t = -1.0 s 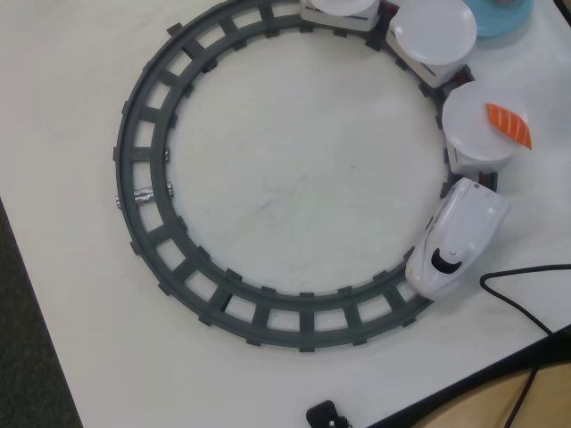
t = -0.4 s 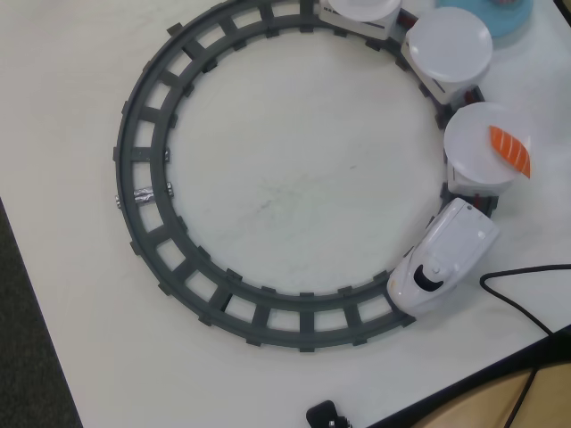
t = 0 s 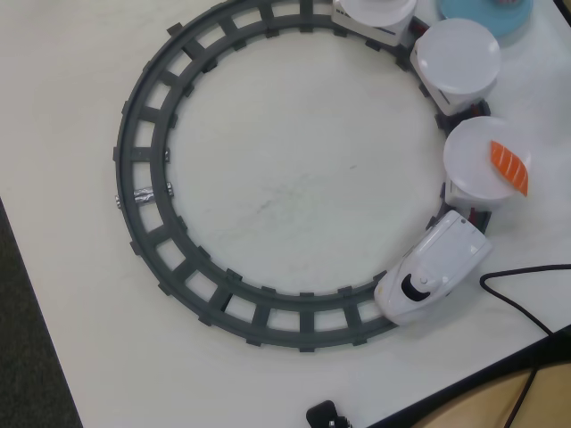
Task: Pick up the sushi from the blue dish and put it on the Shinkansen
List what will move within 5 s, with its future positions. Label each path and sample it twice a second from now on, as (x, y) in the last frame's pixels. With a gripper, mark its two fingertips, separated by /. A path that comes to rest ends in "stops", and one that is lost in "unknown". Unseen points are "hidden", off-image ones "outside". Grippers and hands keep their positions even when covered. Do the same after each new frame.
red and white octopus sushi: (506, 1) (506, 1) (506, 1) (506, 1) (504, 1) (500, 7) (498, 21) (495, 47) (489, 116) (483, 185) (473, 233)
white toy Shinkansen train with plates: (448, 144) (446, 158) (443, 169) (440, 181) (436, 194) (430, 207) (421, 220) (412, 232) (401, 240) (390, 248) (378, 256)
orange salmon sushi: (509, 168) (506, 187) (500, 208) (491, 227) (480, 247) (466, 265) (450, 281) (433, 296) (413, 307) (392, 318) (371, 328)
cream-coloured sushi: hidden (399, 0) (417, 3) (432, 12) (447, 25) (460, 41) (470, 57) (479, 73) (485, 91) (491, 109) (495, 128)
white robot gripper: outside outside outside outside outside outside outside (488, 30)/(497, 66) (479, 102)/(488, 133) (470, 173)/(478, 200) (461, 225)/(476, 253)

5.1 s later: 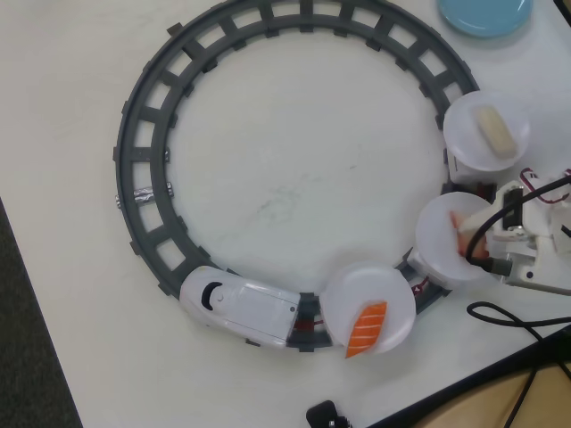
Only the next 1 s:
red and white octopus sushi: (469, 236) (458, 252) (443, 267)
white toy Shinkansen train with plates: (376, 258) (362, 263) (349, 267)
orange salmon sushi: (367, 329) (344, 334) (321, 336)
cream-coloured sushi: (496, 132) (497, 150) (495, 169)
white robot gripper: (459, 229)/(477, 259) (515, 57)/(528, 87) outside

